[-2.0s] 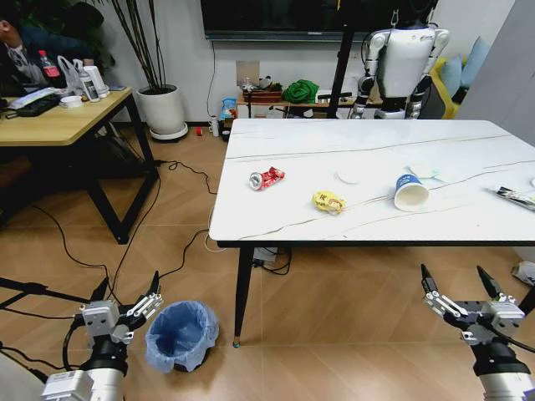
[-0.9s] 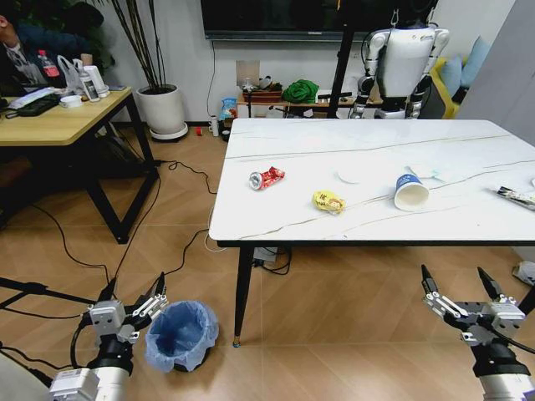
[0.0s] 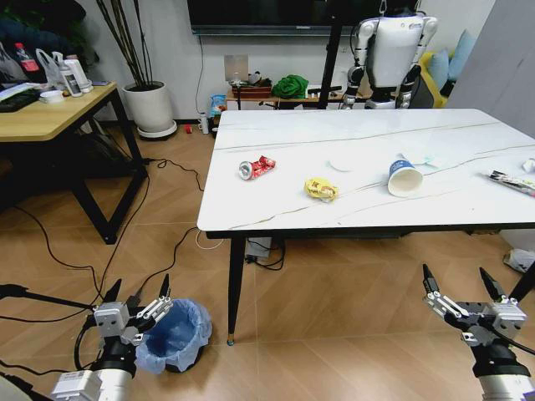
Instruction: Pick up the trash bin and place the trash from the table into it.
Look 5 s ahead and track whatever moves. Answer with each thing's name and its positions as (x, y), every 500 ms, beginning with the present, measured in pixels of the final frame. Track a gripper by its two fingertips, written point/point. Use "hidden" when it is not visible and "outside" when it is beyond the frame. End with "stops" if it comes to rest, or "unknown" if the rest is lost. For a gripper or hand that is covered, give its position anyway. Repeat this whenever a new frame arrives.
trash bin with blue liner: (174, 336) (169, 337) (168, 337) (168, 337) (167, 337) (167, 336) (166, 334) (164, 331) (162, 329) (159, 326) (158, 324)
crumpled yellow wrapper: (321, 190) (313, 182) (313, 182) (313, 182) (313, 180) (314, 176) (315, 170) (315, 164) (317, 157) (318, 149) (320, 141)
robot's left gripper: (121, 282)/(164, 277) (117, 281)/(161, 275) (119, 282)/(162, 276) (118, 282)/(161, 276) (126, 284)/(168, 279) (125, 288)/(167, 282) (121, 294)/(163, 287) (118, 302)/(160, 293) (118, 305)/(159, 296) (117, 309)/(158, 299) (116, 311)/(157, 300)
robot's right gripper: (476, 268)/(428, 267) (475, 268)/(427, 267) (475, 267)/(427, 266) (472, 266)/(424, 266) (475, 267)/(427, 265) (469, 270)/(422, 267) (467, 271)/(420, 269) (461, 274)/(416, 272) stops

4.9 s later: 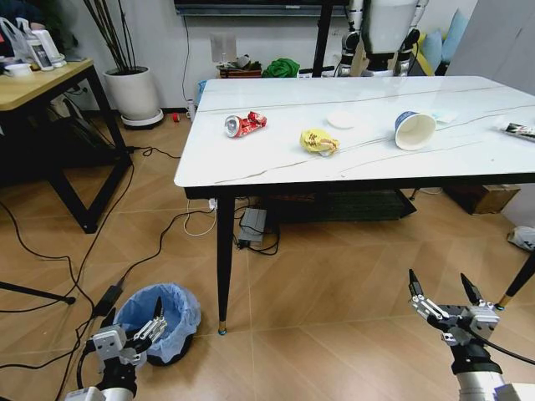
trash bin with blue liner: (158, 324) (156, 322) (155, 320) (152, 318) (149, 314) stops
crumpled yellow wrapper: (319, 142) (321, 134) (322, 126) (324, 117) (325, 107) (326, 99) stops
robot's left gripper: (116, 311)/(157, 300) (115, 311)/(156, 300) (114, 311)/(155, 299) (113, 312)/(154, 301) (111, 316)/(152, 304) (100, 326)/(142, 312) (81, 333)/(126, 318) (73, 331)/(113, 314) (82, 322)/(116, 304) (87, 327)/(116, 311) (98, 319)/(108, 313)
robot's right gripper: (457, 274)/(413, 272) (458, 273)/(414, 272) (458, 272)/(414, 270) (455, 273)/(412, 272) (452, 273)/(409, 272) (444, 276)/(403, 275) (425, 286)/(387, 284) (392, 296)/(358, 296) (395, 307)/(360, 308) stops

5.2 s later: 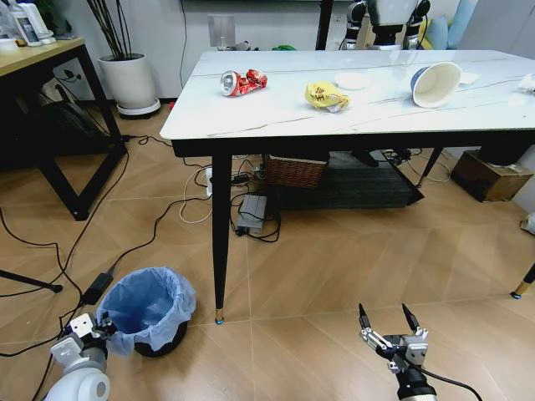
trash bin with blue liner: (145, 312) (149, 315) (153, 318) (185, 338) (207, 339) (224, 334) (236, 334) (242, 338) stops
crumpled yellow wrapper: (327, 96) (327, 96) (327, 96) (327, 96) (327, 96) (327, 96) (327, 96) (327, 96) (325, 105) (324, 115) (322, 126)
robot's left gripper: (101, 317)/(105, 315) (105, 316)/(105, 315) (109, 309)/(109, 309) (144, 319)/(144, 319) (139, 318)/(139, 318) (169, 306)/(170, 306) (187, 312)/(187, 312) stops
robot's right gripper: (399, 304)/(363, 306) (399, 303)/(363, 305) (399, 302)/(362, 304) (401, 301)/(364, 303) (411, 298)/(373, 301) (416, 303)/(377, 306) (418, 306)/(378, 310) (424, 306)/(383, 310) stops

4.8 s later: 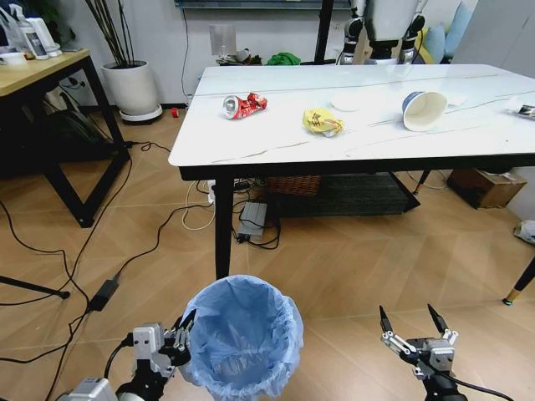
crumpled yellow wrapper: (323, 122) (321, 132) (320, 140) (318, 149) (317, 157) (316, 164) (314, 172) (313, 179) (312, 186) (311, 192) (310, 198)
robot's right gripper: (424, 305)/(383, 308) (425, 304)/(385, 307) (425, 305)/(385, 307) (425, 304)/(385, 306) (428, 302)/(387, 305) (427, 300)/(385, 304) (429, 300)/(388, 303) (429, 298)/(387, 300) stops

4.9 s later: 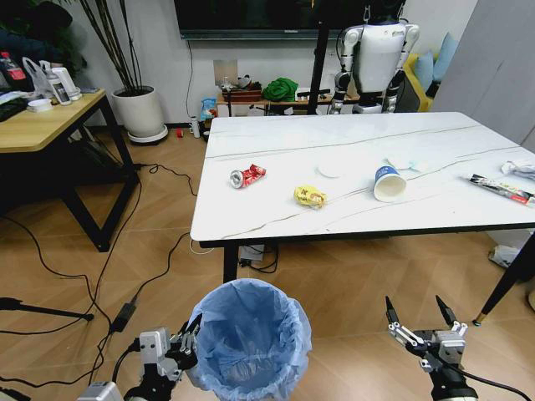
trash bin with blue liner: (250, 341) (250, 341) (250, 341) (243, 338) (238, 333) (240, 340) (237, 336) (250, 346) (238, 344) (228, 343) (226, 342)
crumpled yellow wrapper: (310, 197) (309, 203) (308, 209) stops
robot's left gripper: (197, 317)/(198, 317) (197, 317)/(197, 317) (198, 317)/(198, 317) (190, 315)/(190, 315) (189, 310)/(190, 310) (190, 315)/(190, 315) (188, 312)/(189, 312) (199, 326)/(199, 326) (183, 330)/(183, 330) (175, 330)/(175, 330) (173, 329)/(173, 329)
robot's right gripper: (432, 297)/(389, 299) (433, 296)/(391, 299) (435, 296)/(392, 299) (436, 296)/(392, 298) (435, 296)/(392, 298) (449, 271)/(405, 275) (441, 266)/(399, 274) (402, 217)/(371, 230) (359, 203)/(334, 215) (331, 204)/(308, 214) (329, 208)/(306, 218)

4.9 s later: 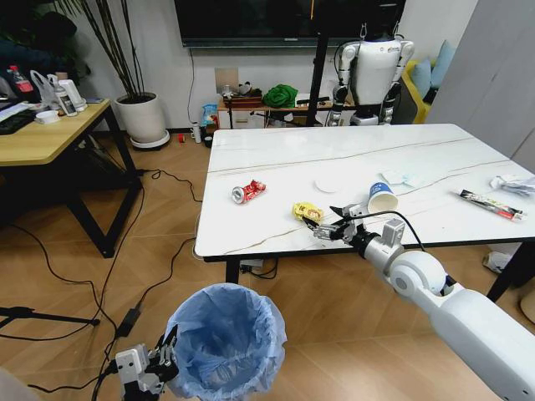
trash bin with blue liner: (226, 342) (225, 341) (224, 341) (230, 343) (248, 347) (256, 342) (254, 338) (251, 337) (249, 342) (243, 339) (237, 336)
crumpled yellow wrapper: (307, 213) (309, 211) (311, 210) (312, 205) (311, 194) (272, 232) (254, 298) (264, 354) (260, 362) (255, 357) (251, 351)
robot's left gripper: (173, 329)/(173, 329) (171, 328)/(171, 328) (169, 327)/(169, 327) (170, 328)/(170, 328) (187, 332)/(187, 332) (201, 323)/(201, 323) (203, 319)/(203, 319) (199, 322)/(199, 322) (198, 326)/(198, 326) (190, 323)/(190, 323) (185, 320)/(185, 320)
robot's right gripper: (328, 208)/(305, 217) (323, 211)/(301, 220) (317, 213)/(306, 218) (312, 218)/(312, 218) (318, 206)/(318, 206) (272, 253)/(272, 253) (263, 303)/(262, 305) (279, 254)/(267, 274) (332, 190)/(306, 207) (347, 174)/(322, 186) (321, 173)/(300, 185)

